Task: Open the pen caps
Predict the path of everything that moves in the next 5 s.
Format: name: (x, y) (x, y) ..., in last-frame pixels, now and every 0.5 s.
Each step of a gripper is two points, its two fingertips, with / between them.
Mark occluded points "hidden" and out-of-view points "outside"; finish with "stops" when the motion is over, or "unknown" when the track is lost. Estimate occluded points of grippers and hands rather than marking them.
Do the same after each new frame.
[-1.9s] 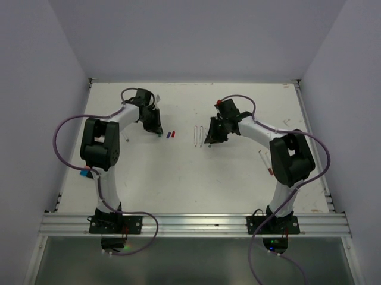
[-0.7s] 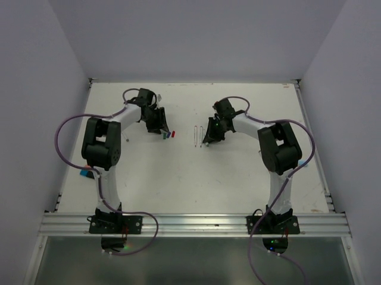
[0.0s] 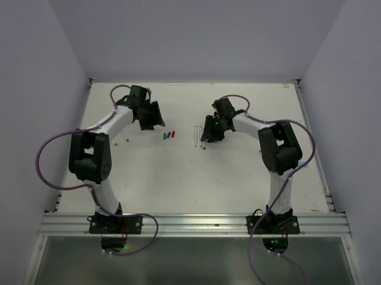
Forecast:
grey pen cap: hidden hidden hidden hidden (139, 106) (175, 108) (185, 111) (186, 109) (187, 107) (186, 109) hidden
white pen with grey end: (123, 132) (123, 132) (123, 132) (128, 128) (143, 116) (177, 120) (187, 123) (188, 121) (189, 120) (187, 122) (183, 123)
robot's left gripper: (154, 128)/(164, 125) (118, 131)/(127, 126) (116, 131)/(123, 128) (121, 132)/(123, 132) (142, 114)/(142, 114) (183, 121)/(183, 121) (187, 121)/(187, 121) (188, 118)/(188, 118) (189, 115)/(189, 115) (181, 116)/(185, 110) (184, 111)/(185, 110)
robot's right gripper: (202, 140)/(208, 141) (208, 131)/(218, 132) (206, 142)/(216, 143) (207, 142)/(217, 143) (202, 141)/(212, 142) (181, 130)/(187, 132) (181, 128)/(186, 131) (186, 131)/(192, 132) (185, 128)/(185, 129) (185, 135)/(186, 135) (179, 133)/(180, 134)

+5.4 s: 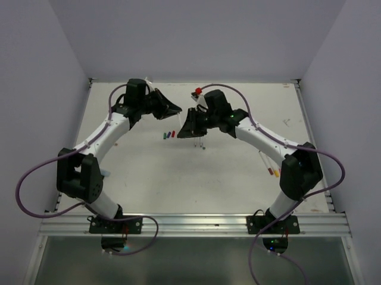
white pen with grey end: (180, 123) (196, 132) (210, 132) (210, 136) (208, 138) stops
robot's left gripper: (180, 111)/(180, 110) (168, 118)/(168, 118) (159, 137)/(160, 137) (159, 138)/(162, 138) (158, 138)/(165, 136) (155, 133)/(163, 131) (140, 137)/(150, 132) (109, 139)/(115, 134) (108, 144)/(113, 139) (108, 147)/(112, 143) (112, 143)/(112, 143)
robot's right gripper: (178, 137)/(179, 137) (199, 145)/(201, 145) (211, 141)/(212, 141) (210, 146)/(212, 146) (210, 148)/(211, 148) (208, 145)/(210, 145) (205, 145)/(210, 145) (208, 136)/(216, 137) (207, 140)/(215, 140) stops

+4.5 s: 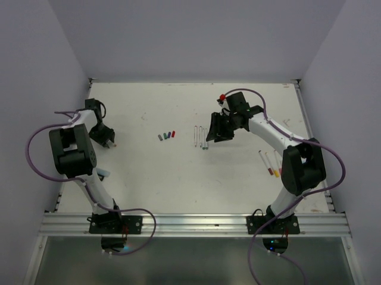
peach pen cap: hidden hidden (171, 104) (183, 113) (187, 111) (187, 112) (188, 116) (185, 119) (181, 121) (177, 125) (163, 126)
white pen with peach end: (107, 142) (108, 140) (174, 116) (183, 125) (186, 124) (187, 126) (189, 130) (187, 132) (183, 134) (183, 139) (201, 146)
robot's left gripper: (108, 147)/(112, 142) (113, 141)/(113, 141) (176, 118)/(176, 118) (185, 130)/(185, 130) (187, 129)/(187, 129) (187, 128)/(187, 128) (182, 130)/(189, 123) (180, 123)/(183, 120) (182, 120)/(183, 118) (180, 123)/(180, 123) (163, 122)/(163, 122)
robot's right gripper: (207, 140)/(214, 141) (205, 141)/(212, 141) (184, 138)/(190, 140) (190, 117)/(195, 121) (187, 116)/(190, 120) (181, 123)/(182, 124) (185, 130)/(186, 131) (178, 135)/(178, 136) (176, 133)/(176, 134) (175, 138)/(176, 138) (200, 145)/(201, 145)

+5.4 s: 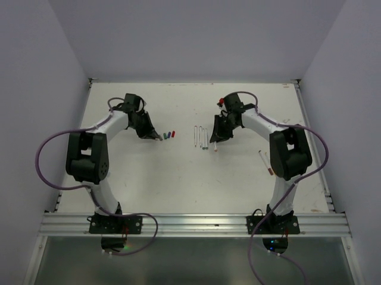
brown pen cap: (270, 172) hidden hidden hidden (270, 172) (270, 172) (270, 172) (270, 172) (270, 172) (261, 171) (239, 157)
white pen with brown end: (264, 160) (264, 160) hidden hidden (264, 160) (264, 160) (264, 160) (264, 160) (264, 161) (261, 158) (240, 145)
robot's left gripper: (158, 137)/(158, 137) (157, 138)/(157, 138) (156, 136)/(160, 134) (155, 136)/(162, 133) (149, 140)/(158, 136) (151, 135)/(160, 130) (152, 136)/(161, 132) (152, 137)/(162, 132) (152, 138)/(161, 133) (150, 137)/(160, 132) (172, 121)/(178, 117)
robot's right gripper: (211, 142)/(213, 142) (210, 141)/(211, 141) (209, 139)/(211, 139) (208, 135)/(212, 136) (212, 134)/(220, 135) (249, 139)/(260, 142) (259, 150)/(269, 151) (257, 156)/(265, 157) (259, 160)/(267, 160) (261, 160)/(261, 160) (223, 125)/(223, 125)

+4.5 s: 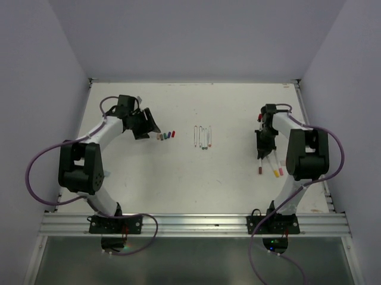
brown pen cap: (260, 170) (237, 156) (213, 142) (198, 133) hidden hidden (202, 140) hidden hidden hidden hidden
white pen with brown end: (260, 158) (238, 144) (216, 129) (201, 120) (203, 118) (205, 115) (205, 106) (214, 105) (221, 131) (220, 138) (219, 139)
robot's left gripper: (150, 136)/(160, 131) (181, 120)/(186, 117) (200, 125)/(204, 124) (196, 129)/(202, 128) (202, 135)/(202, 135) (206, 129)/(207, 129) (204, 144)/(204, 144) (176, 134)/(176, 134) (152, 142)/(152, 142) (150, 139)/(151, 139) (150, 138)/(155, 138)
robot's right gripper: (260, 157)/(260, 157) (217, 126)/(217, 126) (202, 121)/(202, 121) (201, 119)/(202, 119) (202, 117)/(202, 117) (206, 110)/(206, 110) (205, 103)/(205, 103) (215, 103)/(215, 103) (222, 130)/(223, 130) (220, 136)/(221, 136) (218, 138)/(219, 138)

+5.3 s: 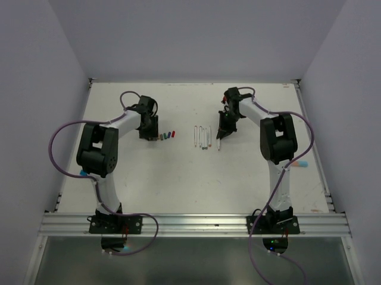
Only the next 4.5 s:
white pen with yellow cap: hidden hidden hidden hidden (271, 165) (271, 165) (257, 156) (210, 121) (191, 115) (188, 116)
robot's left gripper: (149, 139)/(156, 138) (146, 136)/(157, 135) (147, 136)/(158, 135) (150, 147)/(161, 146) (152, 146)/(163, 145) (152, 146)/(163, 145) (154, 146)/(164, 145) (176, 133)/(181, 132) (186, 131)/(188, 128) (187, 132)/(190, 129)
robot's right gripper: (219, 138)/(219, 138) (213, 134)/(217, 135) (230, 127)/(238, 129) (262, 147)/(271, 149) (268, 158)/(275, 159) (266, 160)/(272, 160) (263, 153)/(263, 153) (206, 114)/(206, 114) (191, 110)/(191, 110) (188, 111)/(189, 111)

